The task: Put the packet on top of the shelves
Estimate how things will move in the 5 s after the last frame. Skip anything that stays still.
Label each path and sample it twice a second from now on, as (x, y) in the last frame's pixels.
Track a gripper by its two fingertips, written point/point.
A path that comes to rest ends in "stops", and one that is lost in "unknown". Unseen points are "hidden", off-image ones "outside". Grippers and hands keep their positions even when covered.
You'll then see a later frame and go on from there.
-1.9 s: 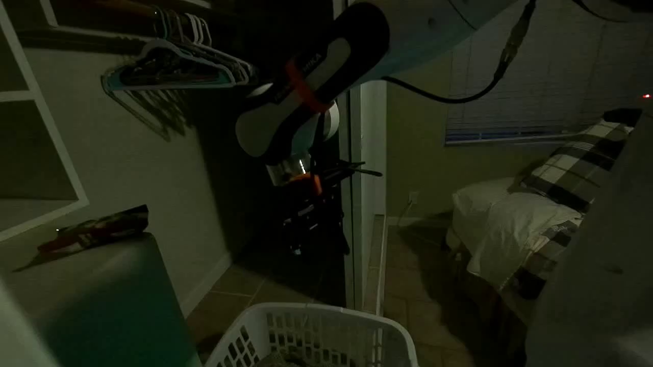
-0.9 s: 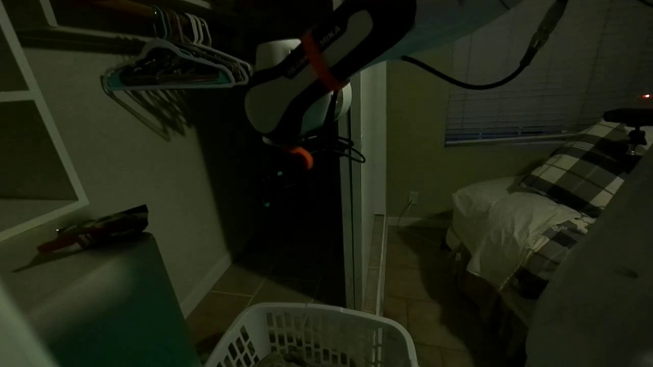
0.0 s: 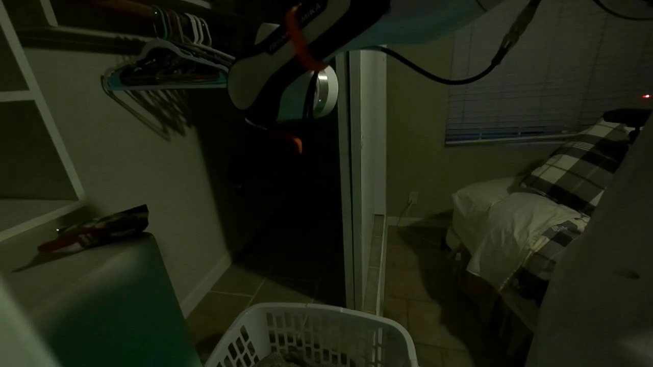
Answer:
gripper: (267, 182)/(240, 194) (267, 182)/(240, 194) (267, 182)/(240, 194) (267, 182)/(240, 194) (267, 182)/(240, 194) (270, 196)/(242, 208) (269, 231)/(231, 242) (265, 232)/(227, 242) (243, 254)/(197, 256) (222, 270)/(177, 270) (220, 269)/(175, 269)

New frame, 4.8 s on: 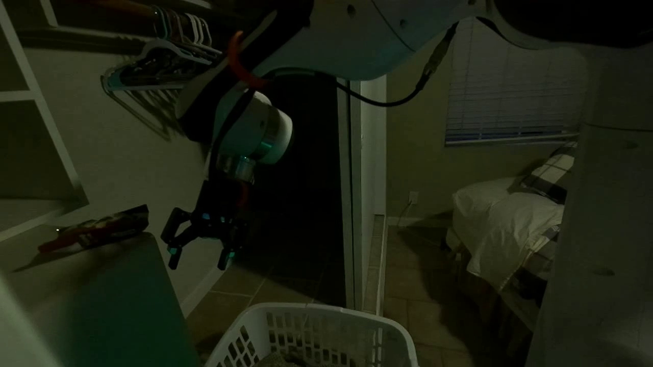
gripper: (220, 269)/(175, 269) (220, 269)/(175, 269) (220, 269)/(175, 269) (220, 269)/(175, 269) (220, 269)/(175, 269) (207, 260)/(164, 260) (188, 240)/(147, 239) (165, 219)/(129, 220) (148, 199)/(121, 201) (146, 199)/(119, 201) (163, 195)/(130, 198)

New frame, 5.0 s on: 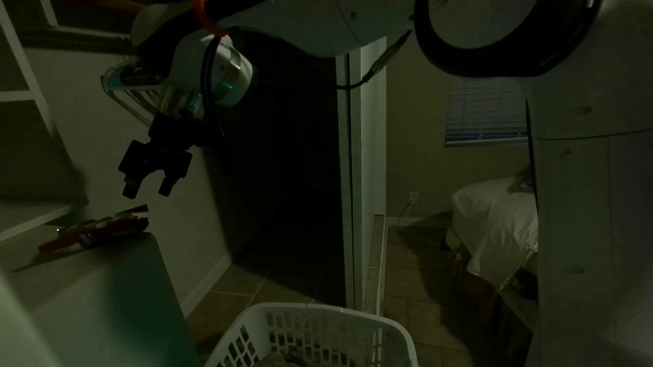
gripper: (163, 195)/(130, 198) (159, 201)/(117, 198) (159, 221)/(119, 215) (159, 218)/(117, 207) (156, 214)/(114, 200) (150, 223)/(115, 209) (136, 225)/(122, 219) (121, 217)/(118, 215) (109, 209)/(105, 207) (144, 219)/(120, 205) (154, 224)/(118, 199)

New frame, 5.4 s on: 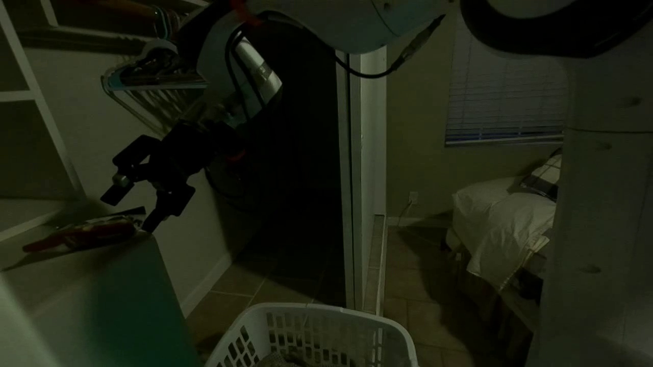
red snack packet: (88, 231) (86, 231) (81, 227) (64, 214) (60, 211) (79, 224) stops
gripper: (146, 232)/(110, 207) (129, 234)/(110, 223) (114, 227)/(112, 225) (85, 204)/(82, 201) (31, 166)/(27, 162) (12, 135)/(3, 128) (74, 159)/(33, 149) (114, 179)/(50, 173) (129, 199)/(67, 196) (129, 207)/(70, 201) (134, 215)/(73, 206)

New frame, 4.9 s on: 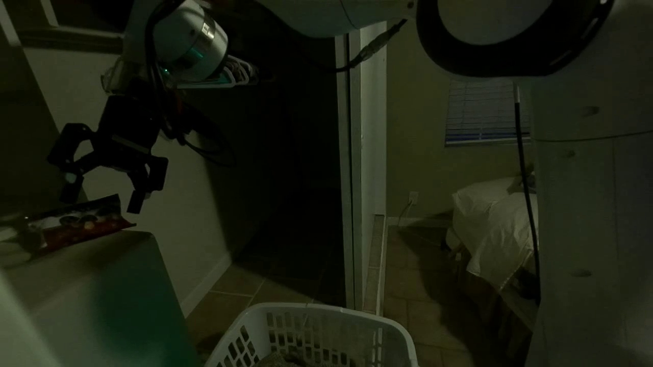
gripper: (132, 214)/(72, 205) (126, 228)/(84, 222) (97, 215)/(87, 213) (59, 173)/(53, 170) (18, 107)/(9, 105) (22, 110)/(13, 108) (34, 73)/(25, 70) outside outside outside outside

